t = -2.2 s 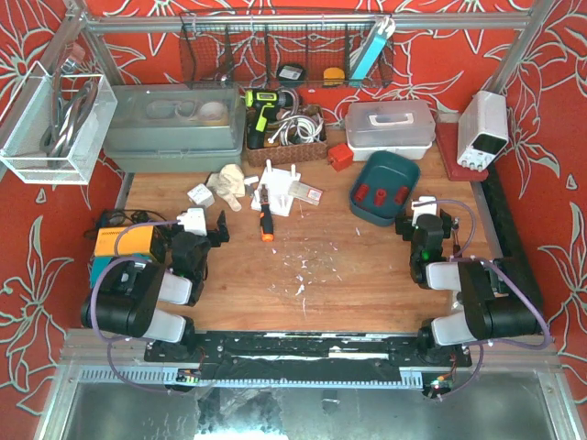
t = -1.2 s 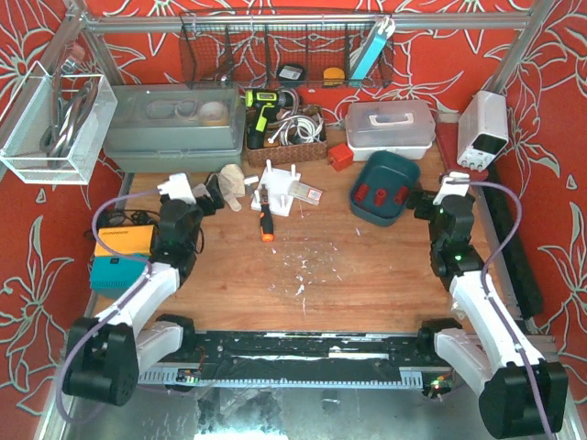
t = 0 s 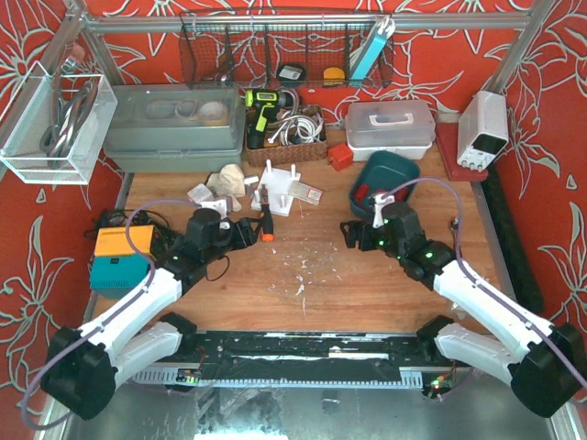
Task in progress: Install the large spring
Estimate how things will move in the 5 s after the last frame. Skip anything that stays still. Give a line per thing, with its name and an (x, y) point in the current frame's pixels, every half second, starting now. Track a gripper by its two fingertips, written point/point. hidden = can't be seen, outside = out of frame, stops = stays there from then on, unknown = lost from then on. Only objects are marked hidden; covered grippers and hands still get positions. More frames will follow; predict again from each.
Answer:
black and orange screwdriver: (266, 215) (266, 215) (266, 215) (266, 215) (266, 215) (266, 214) hidden (216, 238) stops
robot's left gripper: (241, 226)/(260, 221) (250, 222)/(267, 221) (256, 220)/(276, 219) (261, 222)/(275, 222) (262, 221)/(274, 221) (260, 213)/(273, 214) (230, 222)/(243, 219) (216, 247)/(227, 239) (211, 248)/(226, 237) (211, 224)/(240, 209) (250, 229)/(278, 233)
robot's right gripper: (342, 225)/(372, 222) (331, 240)/(362, 228) (330, 237)/(362, 226) (330, 236)/(362, 225) (331, 236)/(363, 225) (332, 234)/(365, 224) (333, 234)/(366, 224) (334, 234)/(367, 224) (336, 234)/(369, 224) (339, 227)/(374, 219) (316, 200)/(346, 183)

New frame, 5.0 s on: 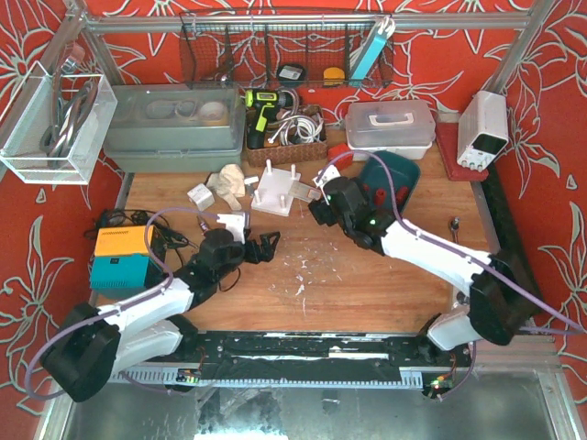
small clear plastic case: (305, 192) (305, 192) (305, 192) (306, 193) (309, 195) (334, 190) hidden hidden (432, 256) stops
robot's left gripper: (250, 229)/(278, 233) (247, 224)/(274, 233) (246, 223)/(273, 232) (245, 222)/(272, 230) (249, 225)/(275, 233) (249, 225)/(276, 233) (249, 226)/(276, 234) (249, 226)/(276, 234) (248, 226)/(275, 233) (260, 225)/(286, 236) (267, 227)/(293, 240)
robot's right gripper: (316, 200)/(346, 183) (310, 197)/(323, 184) (301, 201)/(312, 186) (301, 202)/(311, 189) (304, 204)/(312, 193) (320, 197)/(334, 189) (380, 212)/(399, 213) (430, 236)/(446, 245) (430, 247)/(445, 257) (427, 231)/(450, 247) (388, 195)/(405, 200)

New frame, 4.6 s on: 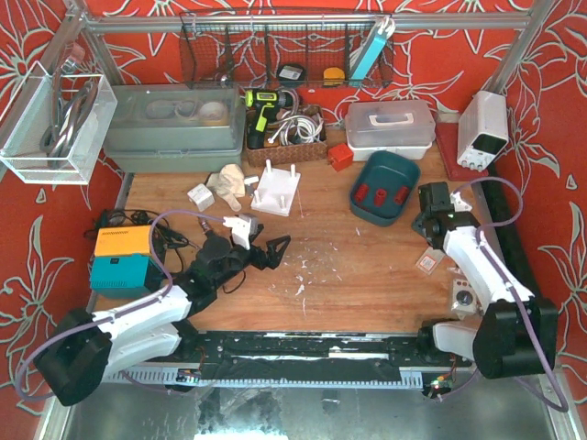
short red spring: (380, 197) (380, 197) hidden hidden hidden hidden (324, 228) (317, 238) (312, 248) stops
robot's left gripper: (263, 226)/(289, 238) (266, 227)/(293, 240) (265, 225)/(291, 239) (264, 225)/(291, 238) (262, 225)/(290, 237) (253, 221)/(280, 229) (271, 220)/(286, 231) (301, 236)/(311, 267) (307, 235)/(313, 263) (310, 241)/(314, 262) (309, 239)/(314, 258)
robot's right gripper: (425, 223)/(448, 239) (382, 193)/(398, 196) (373, 195)/(388, 197) (372, 197)/(385, 197) (373, 194)/(382, 194) (348, 179)/(358, 176) (314, 226)/(321, 219) (307, 243)/(313, 235) (301, 252)/(306, 244) stops

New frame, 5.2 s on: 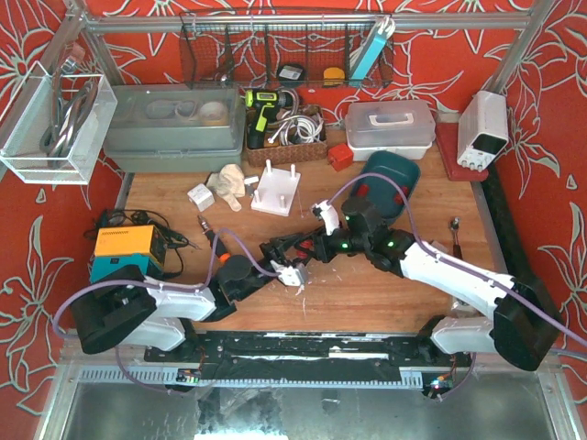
short red spring: (305, 246) (299, 231) (304, 224) (304, 228) hidden hidden hidden hidden (282, 219) (266, 188) hidden
robot's left gripper: (304, 235)/(312, 254) (296, 222)/(311, 240) (260, 223)/(282, 237) (277, 217)/(293, 222) (293, 225)/(308, 229) (295, 227)/(308, 229) (297, 232)/(305, 232) (292, 227)/(299, 227) (280, 217)/(288, 217) (255, 183)/(265, 183) (250, 183)/(259, 182)
robot's right gripper: (294, 245)/(300, 241) (287, 231)/(294, 227) (294, 231)/(300, 222) (295, 234)/(299, 222) (295, 232)/(299, 221) (293, 233)/(297, 222) (293, 236)/(297, 226) (290, 237)/(297, 222) (293, 245)/(310, 212) (319, 227)/(349, 200) (328, 227)/(359, 203)

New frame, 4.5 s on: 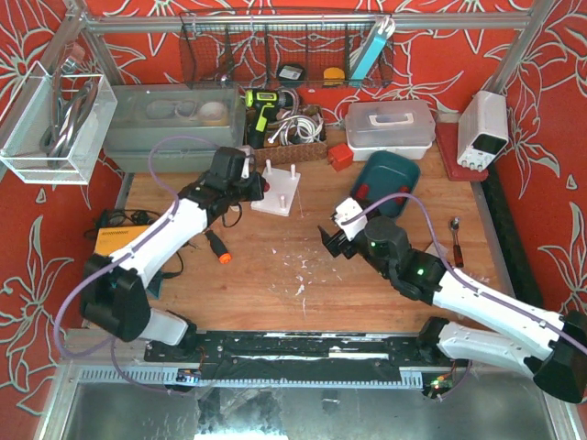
short red spring: (265, 187) hidden hidden hidden hidden hidden (257, 197) stops
robot's left gripper: (255, 182)/(264, 182) (250, 182)/(259, 182) (249, 185)/(258, 185) (250, 187)/(259, 187) (246, 188)/(267, 187) (272, 211)/(301, 216) (268, 227)/(297, 236) (270, 226)/(299, 236) (271, 224)/(300, 234) (266, 220)/(296, 229) (260, 216)/(290, 224)
robot's right gripper: (320, 226)/(350, 200) (328, 227)/(359, 203) (330, 226)/(362, 203) (331, 227)/(362, 204) (339, 221)/(372, 202) (370, 188)/(393, 188) (367, 193)/(378, 195) (356, 192)/(367, 194) (362, 193)/(371, 195) (367, 195)/(377, 195) (355, 190)/(365, 188)

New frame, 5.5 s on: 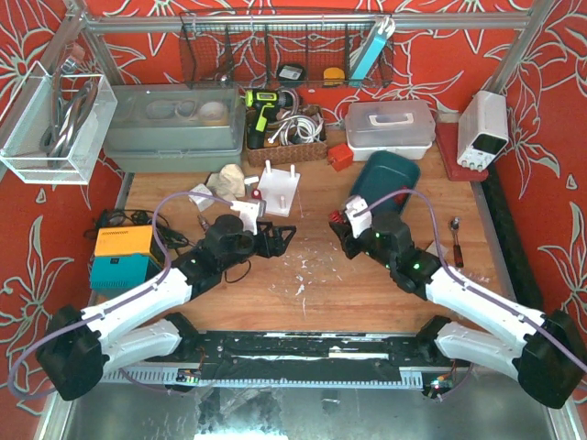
long red spring: (337, 219) (324, 233) (316, 239) (310, 242) (310, 242) (306, 241) (294, 212) (273, 194) hidden hidden hidden
robot's left gripper: (273, 224)/(295, 229) (290, 227)/(304, 231) (303, 235)/(315, 239) (306, 237)/(316, 240) (309, 238)/(314, 239) (303, 235)/(310, 236) (286, 202)/(295, 203) (260, 183)/(270, 183) (262, 163)/(271, 162) (260, 150)/(270, 149) (260, 152)/(269, 151)
robot's right gripper: (331, 223)/(340, 216) (317, 238)/(325, 229) (308, 245)/(314, 234) (306, 247)/(312, 236) (305, 248)/(311, 238) (301, 249)/(318, 224) (332, 224)/(367, 207) (334, 231)/(368, 216) (332, 235)/(365, 219) stops

